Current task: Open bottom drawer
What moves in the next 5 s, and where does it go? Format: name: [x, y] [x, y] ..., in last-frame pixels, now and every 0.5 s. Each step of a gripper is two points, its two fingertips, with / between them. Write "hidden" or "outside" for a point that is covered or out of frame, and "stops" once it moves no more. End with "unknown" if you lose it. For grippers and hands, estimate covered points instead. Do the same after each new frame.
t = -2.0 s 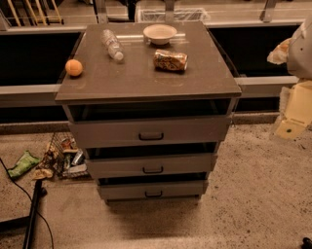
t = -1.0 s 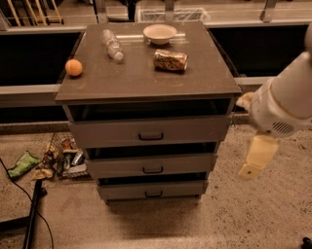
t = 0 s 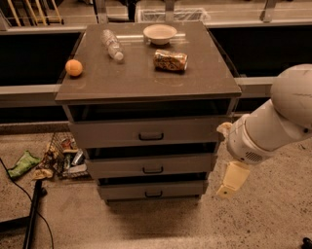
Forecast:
robot gripper with yellow fingers: [218, 129]/[221, 196] [197, 147]/[202, 210] [177, 161]/[181, 218] [173, 169]/[174, 221] [175, 173]/[176, 223] [180, 176]/[181, 223] [186, 178]/[191, 220] [186, 180]/[192, 219] [186, 180]/[192, 218] [184, 180]/[191, 217] [181, 178]/[187, 216]

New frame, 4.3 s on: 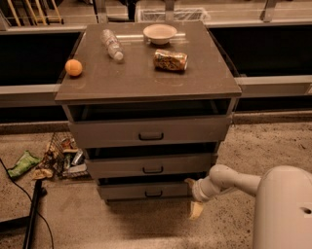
grey drawer with black handle: [153, 188] [153, 188] [153, 188] [153, 188] [153, 188] [153, 188] [153, 191] [153, 195] [153, 196] stops
robot gripper with yellow fingers: [185, 180]/[192, 218] [182, 179]/[189, 216] [179, 178]/[185, 215] [177, 176]/[181, 212] [177, 176]/[178, 210] [178, 177]/[176, 207] [175, 182]/[174, 203] [172, 190]/[173, 203] [169, 190]/[170, 209] [171, 185]/[172, 217] [171, 189]/[172, 224]

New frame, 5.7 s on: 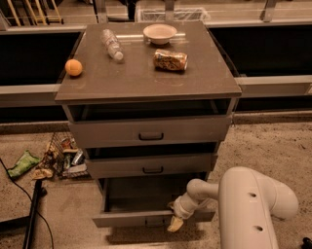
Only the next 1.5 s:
grey drawer with black handle: [154, 202] [154, 206] stops
robot gripper with yellow fingers: [169, 205]/[169, 230] [167, 214]/[168, 228] [166, 219]/[168, 231] [166, 219]/[168, 231]

